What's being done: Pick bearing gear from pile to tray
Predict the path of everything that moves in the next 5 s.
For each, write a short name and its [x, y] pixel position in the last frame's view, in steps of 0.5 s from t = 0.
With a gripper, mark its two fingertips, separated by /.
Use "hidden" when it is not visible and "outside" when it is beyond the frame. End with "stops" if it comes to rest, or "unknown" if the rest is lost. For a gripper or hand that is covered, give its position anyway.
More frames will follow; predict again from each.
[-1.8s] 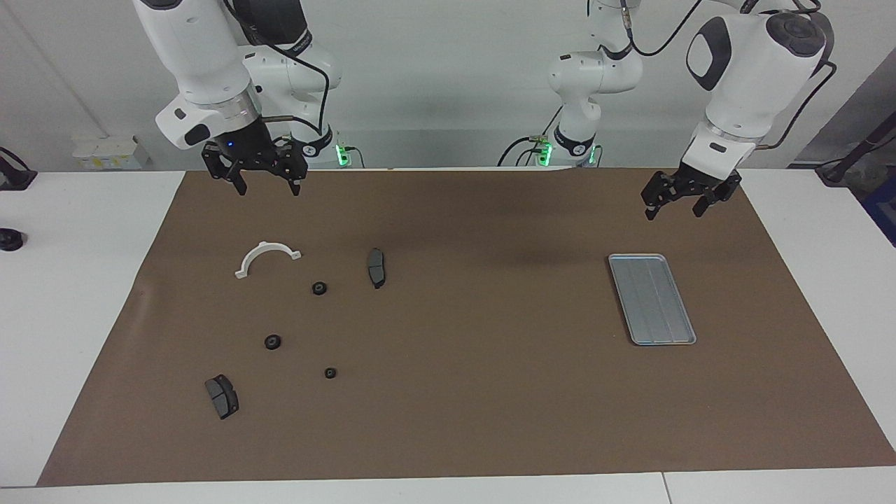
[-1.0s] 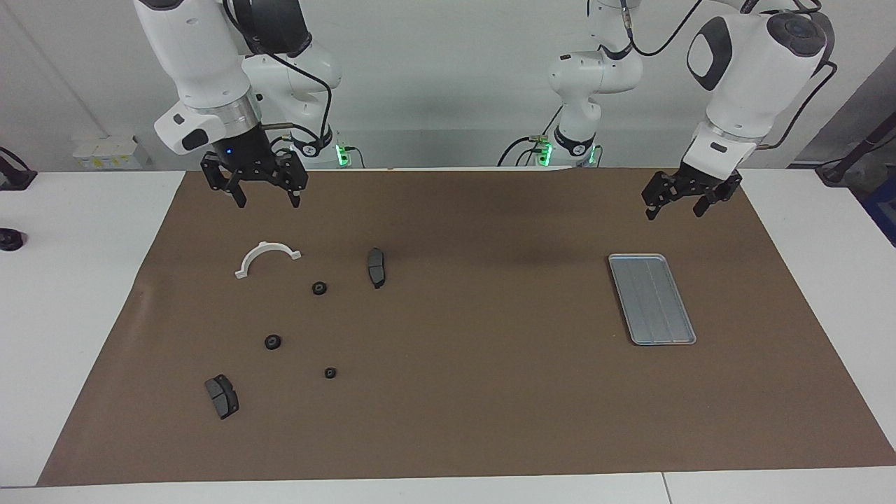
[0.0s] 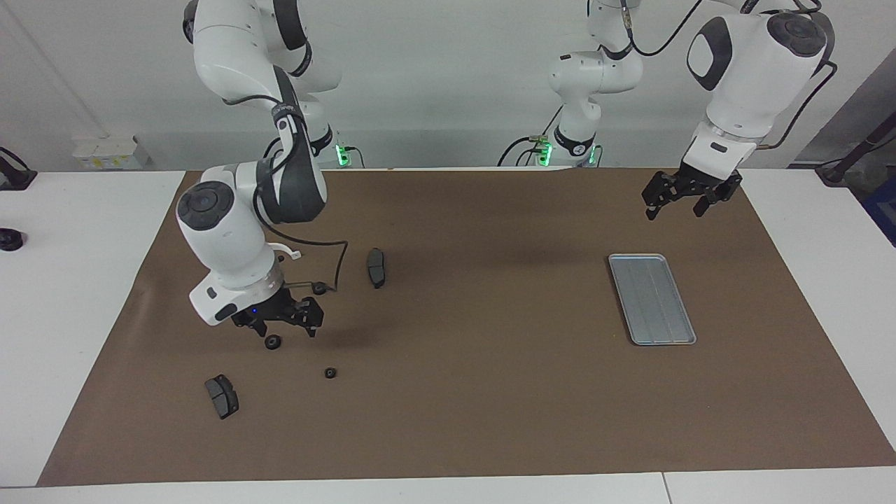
small black bearing gear: [330, 372] [330, 372] [330, 372] [330, 372] [338, 368] [386, 340] [443, 307] [485, 282] stops
robot's left gripper: [653, 216]/[697, 212] [653, 216]/[697, 212] [653, 216]/[697, 212] [653, 216]/[697, 212] [653, 216]/[698, 212] [654, 216]/[698, 212] [654, 216]/[698, 212] [653, 216]/[698, 212] [654, 216]/[698, 212] [650, 216]/[694, 213] [546, 235]/[589, 232]
robot's right gripper: [265, 331]/[310, 332] [289, 369]/[332, 367] [305, 378]/[344, 374] [312, 377]/[340, 375] [327, 375]/[337, 374] [371, 345]/[381, 344] [450, 304]/[460, 304] [488, 281]/[498, 282] [483, 281]/[495, 281] [462, 279]/[500, 281] [392, 277]/[433, 280]

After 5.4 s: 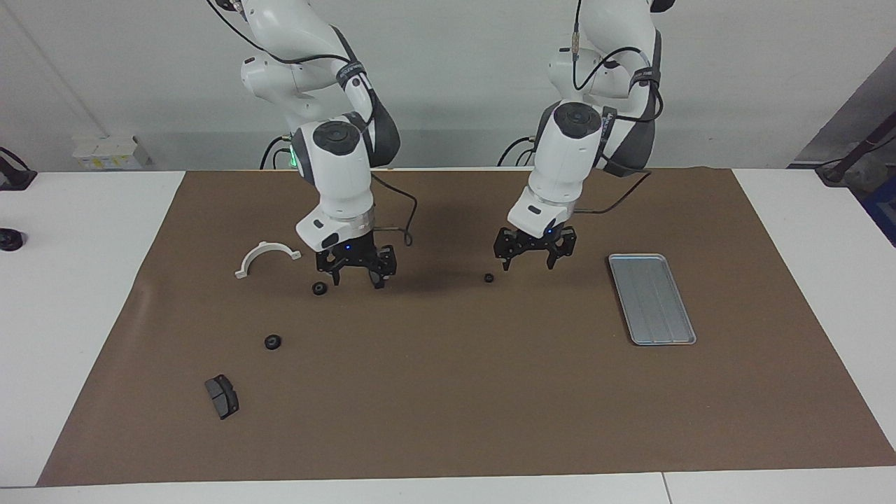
small black bearing gear: [489, 277] [489, 277] [489, 277] [489, 277] [489, 277] [489, 277] [490, 279] [493, 280] [537, 297] [610, 304] [660, 299]
black bearing gear: [319, 288] [319, 288] [319, 288] [319, 288] [319, 288] [321, 287] [328, 282] [351, 280] [404, 279] [454, 280] [493, 282]
robot's left gripper: [507, 269]/[547, 267] [477, 284]/[515, 284] [474, 279]/[506, 280] [477, 279]/[496, 279] [478, 279]/[495, 279] [479, 280]/[493, 280] [483, 282]/[493, 282] [486, 284]/[495, 284] [528, 300]/[538, 299] [615, 309]/[624, 308] [667, 299]/[677, 298]
robot's right gripper: [338, 283]/[380, 285] [290, 294]/[331, 294] [291, 293]/[330, 293] [303, 291]/[332, 291] [306, 289]/[332, 289] [315, 289]/[329, 289] [320, 284]/[334, 283] [344, 282]/[359, 282] [395, 280]/[409, 280] [453, 283]/[467, 283] [490, 285]/[504, 285]

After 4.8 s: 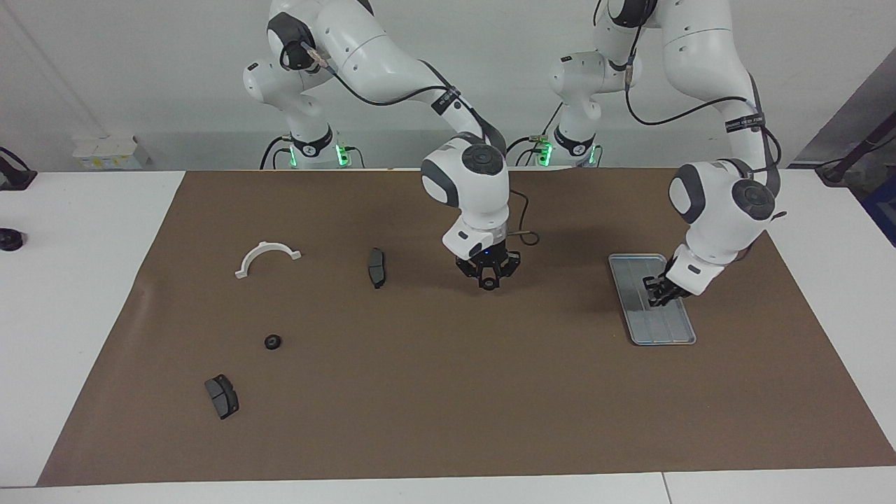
black bearing gear: [489, 283] [498, 280] [497, 284] [497, 284] [497, 284] [497, 284] [497, 284] [497, 284] [543, 303] [633, 304] [645, 296]
black bearing gear: [273, 342] [273, 342] [273, 342] [273, 342] [273, 342] [273, 342] [273, 342] [273, 342] [276, 342] [355, 327] [452, 288]
robot's left gripper: [655, 304]/[665, 303] [666, 296]/[675, 296] [656, 298]/[683, 298] [569, 305]/[596, 306] [498, 289]/[522, 289] [485, 289]/[506, 290] [488, 288]/[505, 289] [490, 288]/[504, 289] [540, 308]/[554, 306] [629, 308]/[643, 307] [639, 295]/[660, 295]
robot's right gripper: [483, 286]/[497, 286] [492, 283]/[506, 282] [478, 285]/[515, 283] [401, 297]/[443, 300] [304, 313]/[347, 314] [256, 340]/[298, 339] [253, 342]/[293, 342] [259, 342]/[290, 343] [269, 343]/[284, 343] [346, 329]/[361, 329] [443, 292]/[458, 292]

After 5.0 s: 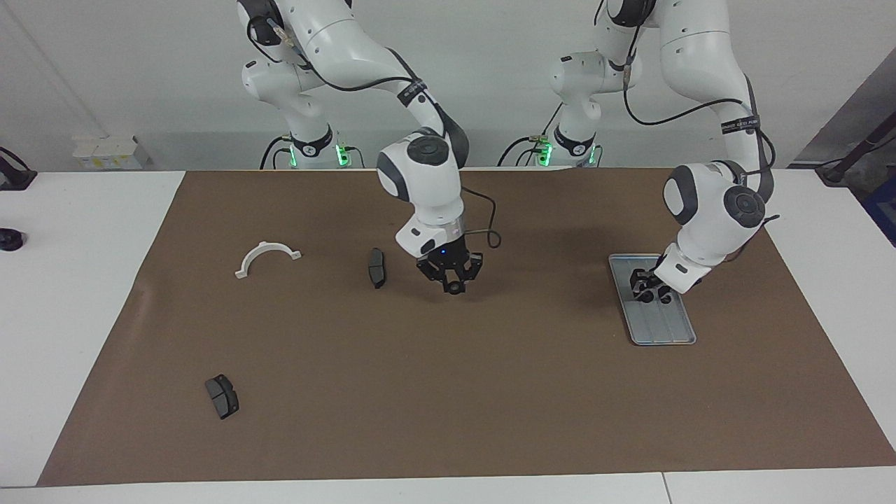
black bearing gear: [454, 287] [494, 283] [496, 284] [496, 284] [496, 284] [496, 284] [511, 290] [577, 307] [629, 304] [637, 285] [636, 271]
robot's left gripper: [638, 295]/[660, 295] [620, 301]/[646, 301] [559, 306]/[586, 305] [491, 299]/[515, 299] [483, 292]/[505, 292] [487, 287]/[501, 287] [497, 291]/[511, 291] [576, 315]/[590, 313] [631, 309]/[645, 308] [634, 285]/[648, 286] [631, 271]/[644, 272]
robot's right gripper: [445, 291]/[459, 291] [488, 286]/[502, 286] [470, 286]/[507, 286] [360, 280]/[402, 286] [272, 240]/[319, 245] [219, 211]/[271, 215] [209, 202]/[261, 207] [215, 203]/[267, 207] stops

